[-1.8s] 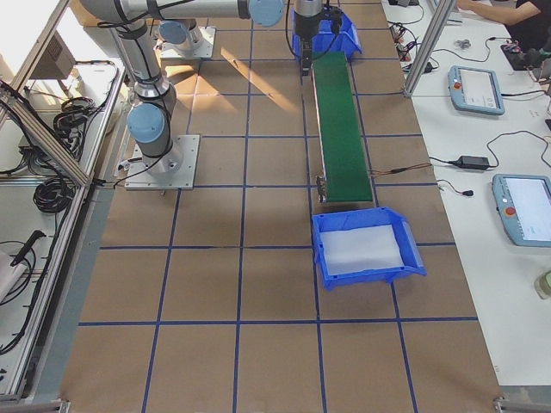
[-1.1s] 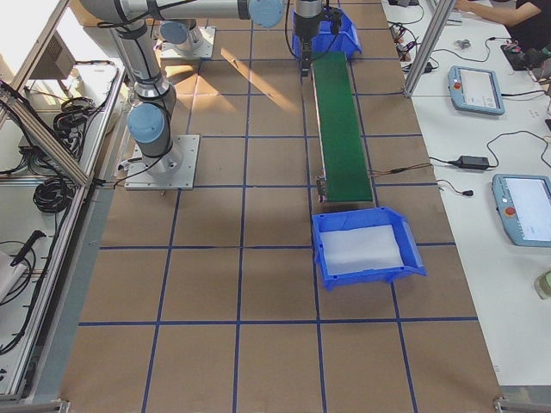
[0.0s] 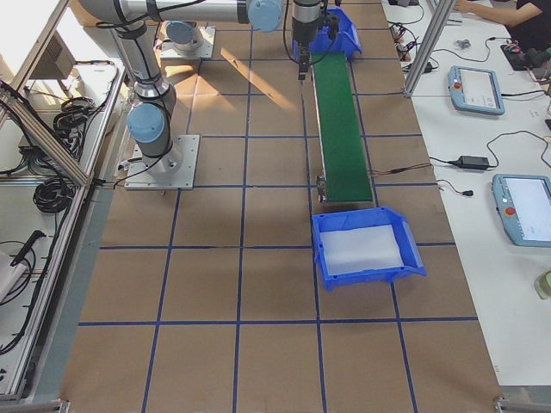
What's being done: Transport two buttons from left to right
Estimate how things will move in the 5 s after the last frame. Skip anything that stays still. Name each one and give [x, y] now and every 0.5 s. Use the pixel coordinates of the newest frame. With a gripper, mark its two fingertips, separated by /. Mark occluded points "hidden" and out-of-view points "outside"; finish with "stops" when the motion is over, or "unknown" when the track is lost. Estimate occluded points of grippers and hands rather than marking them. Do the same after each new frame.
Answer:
yellow-capped push button: hidden hidden hidden hidden [333, 41] [331, 50] [330, 60] [330, 62] [330, 64] stops
robot's left gripper: [316, 29]/[317, 39] [311, 38]/[312, 48] [311, 39]/[312, 43] [317, 17]/[318, 21] [328, 29]/[329, 33] [336, 54]/[337, 58] [330, 60]/[331, 64] [330, 46]/[332, 57] [330, 15]/[334, 26] [329, 13]/[331, 23] [332, 32]/[334, 42]

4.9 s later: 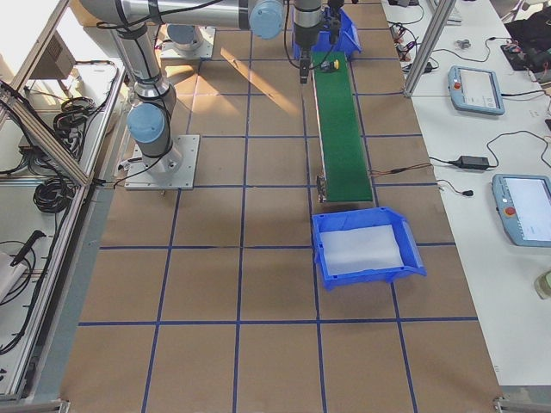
yellow-capped push button: [330, 66] [330, 68] [331, 70] [331, 71] [331, 73] [331, 74] [331, 77] [332, 79] [332, 81] stops
robot's left gripper: [332, 28]/[334, 37] [330, 37]/[332, 46] [329, 35]/[330, 39] [324, 14]/[325, 19] [328, 41]/[329, 46] [325, 49]/[326, 53] [323, 49]/[323, 53] [324, 50]/[323, 55] [323, 52]/[323, 56] [325, 49]/[324, 57] [316, 18]/[314, 29]

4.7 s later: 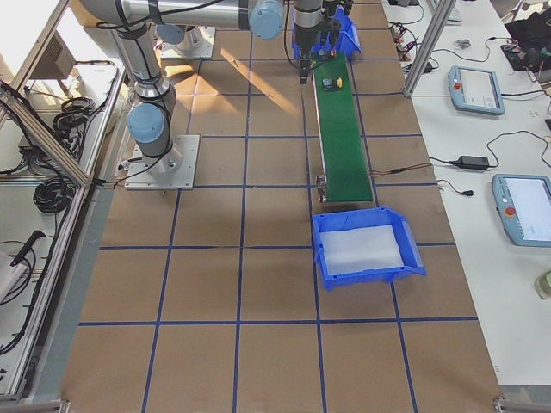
yellow-capped push button: [332, 83] [333, 86] [333, 88] [333, 90] [334, 92] [334, 94] [334, 96] [335, 98] [335, 100] stops
red-capped push button: [326, 54] [327, 56] [327, 58] [327, 59] [328, 61] [329, 63] [329, 65] [329, 67] [329, 68] [330, 71] [330, 73]
robot's left gripper: [324, 37]/[323, 48] outside/[303, 10] outside stops

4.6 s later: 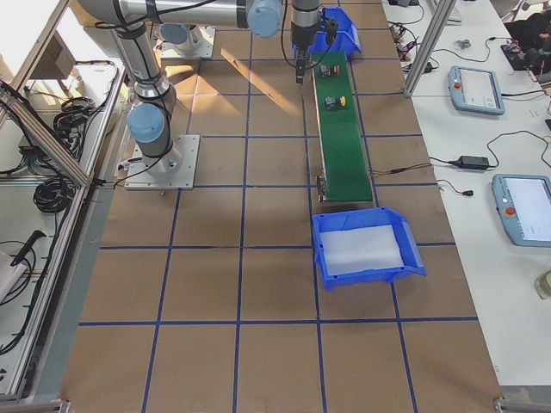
yellow-capped push button: [336, 102] [336, 105] [336, 107] [337, 109] [337, 112] [338, 114] [338, 116] [338, 119] [339, 121] [339, 124] [339, 126]
red-capped push button: [330, 71] [330, 73] [330, 75] [331, 77] [331, 79] [332, 81] [332, 83] [332, 84] hidden hidden hidden
robot's right gripper: [301, 65]/[299, 82] [300, 67]/[299, 83] [301, 67]/[299, 84] [300, 69]/[299, 85] [300, 69]/[301, 86] [300, 69]/[301, 86] [300, 69]/[301, 86] [301, 68]/[301, 85] [303, 68]/[304, 85] [319, 88]/[319, 107] [335, 118]/[336, 137]

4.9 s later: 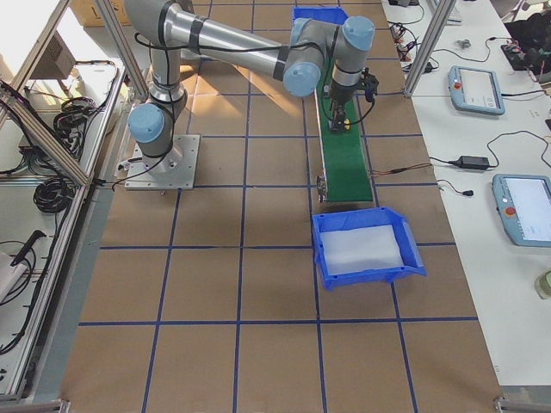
yellow-capped push button: [339, 126] [339, 128] [340, 131] [340, 134] [341, 136] [341, 139] [342, 141] [343, 143] [344, 145] [345, 150] [348, 178]
robot's right gripper: [332, 111]/[333, 131] [335, 128]/[336, 148] [336, 133]/[337, 152] [342, 131]/[344, 150] [341, 131]/[343, 150] [341, 130]/[343, 148] [340, 130]/[343, 149] [338, 135]/[341, 154] [337, 140]/[339, 154] [341, 146]/[343, 155] [345, 158]/[348, 167]

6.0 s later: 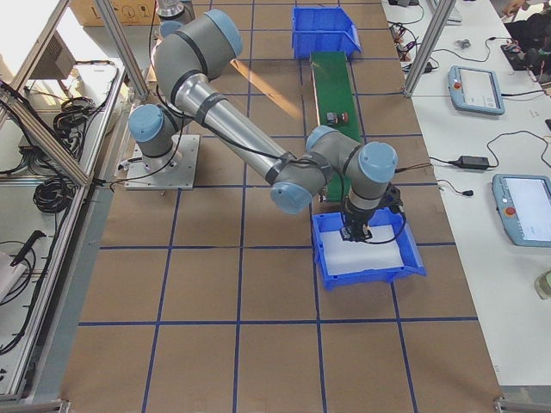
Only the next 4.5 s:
yellow-capped push button: [354, 233] [349, 240] [344, 246] [342, 250] stops
red-capped push button: [337, 118] [338, 121] [338, 123] [339, 126] [339, 128] [339, 130] [339, 133] [340, 135] stops
robot's right gripper: [349, 229]/[354, 240] [344, 240]/[348, 251] [338, 244]/[341, 255] [336, 244]/[340, 256] [339, 231]/[348, 258] [343, 194]/[354, 219] [355, 141]/[362, 162] [353, 122]/[357, 141] [343, 122]/[346, 139] [339, 129]/[341, 145]

